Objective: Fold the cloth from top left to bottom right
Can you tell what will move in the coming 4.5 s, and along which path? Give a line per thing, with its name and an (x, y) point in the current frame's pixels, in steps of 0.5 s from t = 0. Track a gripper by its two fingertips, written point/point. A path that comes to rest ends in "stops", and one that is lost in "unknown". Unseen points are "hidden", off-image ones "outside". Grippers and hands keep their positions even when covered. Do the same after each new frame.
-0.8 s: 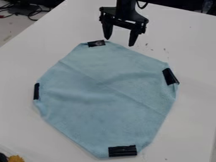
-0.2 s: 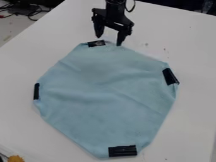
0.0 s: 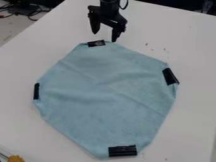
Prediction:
light blue cloth: (106, 97) (106, 97) (106, 97) (106, 96) (106, 94) (105, 91) (107, 84) (107, 88) (108, 91) (108, 95)
black robot gripper: (95, 34)/(113, 42) (89, 36)/(106, 43) (86, 39)/(102, 46) (88, 41)/(100, 46) (93, 42)/(99, 45) (94, 38)/(97, 40) (97, 25)/(101, 27) (102, 42)/(107, 44) (102, 57)/(109, 60) (101, 72)/(111, 76)

